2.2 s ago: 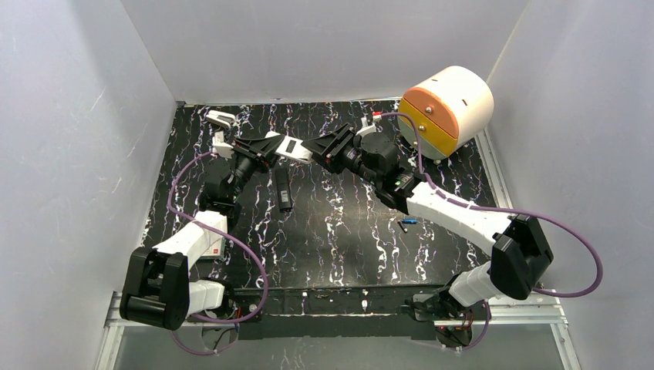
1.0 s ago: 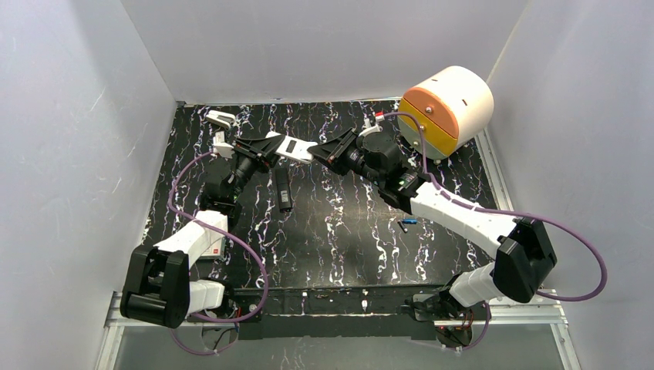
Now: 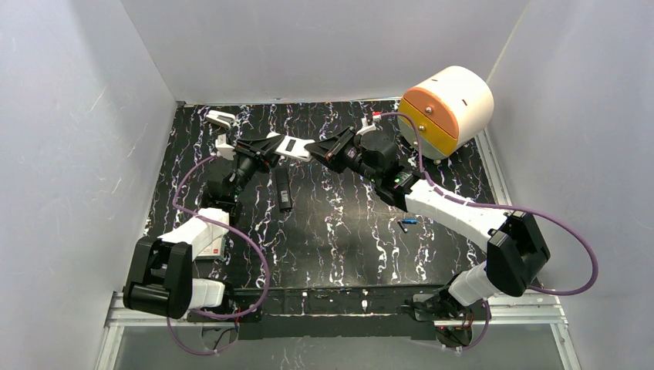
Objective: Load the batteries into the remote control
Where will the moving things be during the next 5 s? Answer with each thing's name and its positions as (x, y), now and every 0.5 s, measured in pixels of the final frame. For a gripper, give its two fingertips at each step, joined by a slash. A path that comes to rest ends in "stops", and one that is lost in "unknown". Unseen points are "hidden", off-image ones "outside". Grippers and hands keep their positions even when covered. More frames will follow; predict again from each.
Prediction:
white remote control with red face: (291, 147) (292, 148) (292, 148) (292, 146) (291, 144) (286, 165) (280, 188) (279, 197) (277, 197) (277, 197) (282, 184)
small white battery cover: (306, 148) (307, 151) (308, 153) (310, 176) (312, 198) (329, 208) (348, 217) (349, 214) (348, 215) (347, 212) (334, 185)
left gripper: (285, 136)/(278, 153) (286, 137)/(279, 154) (287, 138)/(280, 155) (286, 136)/(279, 154) (284, 133)/(278, 152) (282, 153)/(273, 170) (279, 176)/(268, 189) (277, 186)/(266, 198) (276, 186)/(265, 198) (276, 186)/(265, 198) (279, 173)/(268, 187)
right gripper: (305, 146)/(312, 156) (306, 145)/(314, 158) (307, 143)/(316, 159) (311, 147)/(318, 162) (315, 152)/(321, 165) (330, 182)/(336, 189) (346, 214)/(354, 214) (343, 208)/(356, 209) (342, 210)/(356, 211) (340, 209)/(354, 210) (331, 180)/(341, 184)

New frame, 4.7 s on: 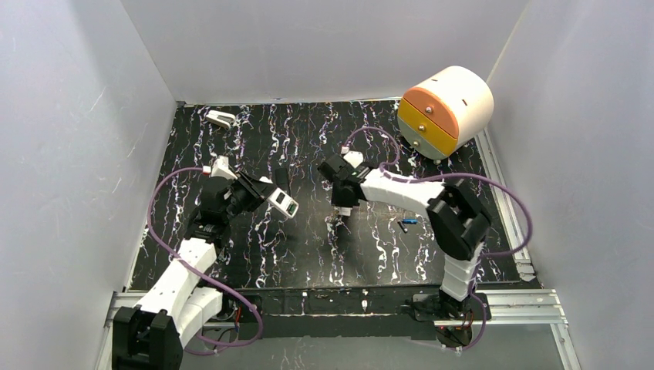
white remote control with red face: (277, 197) (286, 172) (291, 153) (291, 146) stops
small white battery cover: (345, 211) (325, 162) (312, 143) (306, 142) stops
left gripper: (276, 186)/(265, 198) (282, 162)/(272, 177) (285, 144)/(278, 160) (285, 136)/(278, 154) stops
right gripper: (338, 207)/(353, 208) (324, 155)/(330, 162) (313, 135)/(317, 144) (304, 139)/(310, 148) stops

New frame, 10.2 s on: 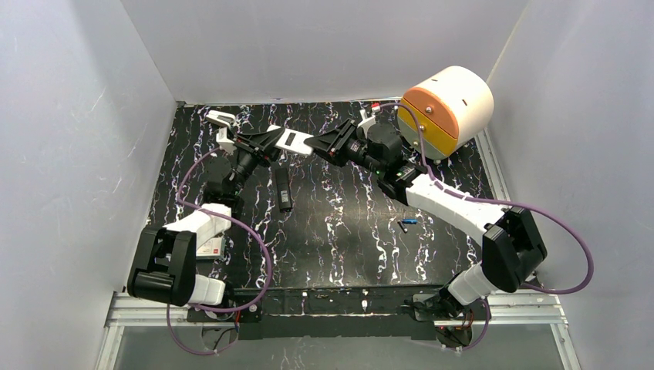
white remote control with red face: (291, 140) (285, 138) (280, 136) (280, 135) (309, 152) (316, 172) (314, 174) (317, 168) (341, 160) (370, 168) (371, 170)
small white battery cover: (304, 144) (298, 141) (294, 138) (294, 138) (319, 165) (322, 189) (319, 191) (322, 185) (331, 174) hidden hidden
left gripper: (285, 129)/(279, 148) (278, 128)/(272, 146) (274, 125)/(268, 144) (276, 124)/(269, 143) (308, 140)/(295, 153) (318, 160)/(301, 168) (317, 162)/(301, 169) (311, 160)/(296, 169) (291, 159)/(286, 176) (266, 160)/(279, 190) (263, 159)/(277, 189)
right gripper: (305, 140)/(313, 151) (298, 138)/(307, 149) (294, 135)/(304, 146) (292, 134)/(304, 146) (303, 152)/(327, 168) (320, 177)/(330, 179) (320, 188)/(327, 192) (316, 183)/(326, 187) (333, 168)/(344, 171) (354, 166)/(364, 165) (344, 172)/(357, 170)

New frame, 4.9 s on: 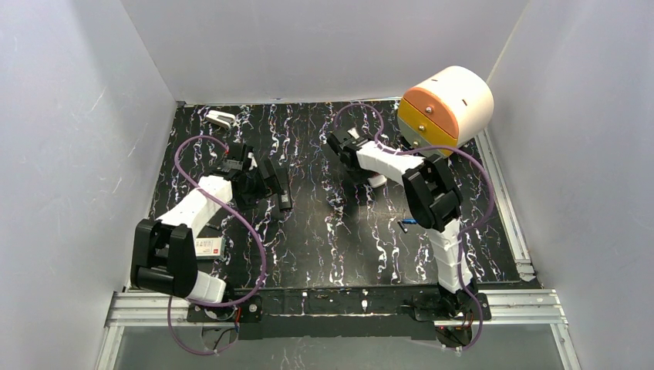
slim black remote control: (284, 189) (284, 189) (285, 189) (291, 191) (302, 191) (306, 187) (309, 179) (321, 171) (326, 181) (324, 187) (323, 178)
left gripper: (269, 160)/(281, 191) (249, 157)/(265, 188) (236, 165)/(254, 194) (238, 172)/(257, 200) (264, 179)/(281, 203) (301, 191)/(300, 204) (303, 190)/(303, 201) (308, 186)/(308, 198) (308, 191)/(311, 204) (306, 196)/(309, 210) (305, 185)/(309, 198)
right gripper: (355, 172)/(366, 169) (312, 180)/(328, 179) (277, 199)/(294, 199) (286, 198)/(299, 196) (298, 194)/(309, 195) (301, 184)/(311, 191) (306, 173)/(317, 185) (328, 157)/(336, 179) (336, 168)/(336, 185) (333, 172)/(336, 183) (330, 163)/(337, 172)

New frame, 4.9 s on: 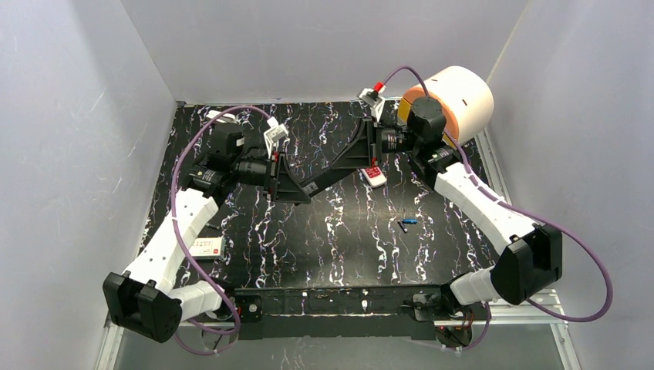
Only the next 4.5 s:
slim black remote control: (324, 181) (319, 167) (313, 154) (309, 142) (312, 146) (310, 149) (305, 156) (299, 158) (294, 160) (293, 160)
left gripper: (306, 189)/(310, 202) (304, 167)/(304, 182) (303, 144)/(298, 161) (301, 126)/(293, 143) (307, 129)/(296, 145) (307, 129)/(294, 142) (308, 138)/(294, 150) (301, 142)/(288, 153) (295, 145)/(282, 156) (294, 145)/(281, 156)
right gripper: (331, 166)/(337, 174) (325, 154)/(334, 165) (319, 143)/(331, 157) (314, 133)/(328, 149) (316, 138)/(329, 154) (316, 155)/(326, 164) (310, 156)/(323, 166) (307, 159)/(319, 169) stops

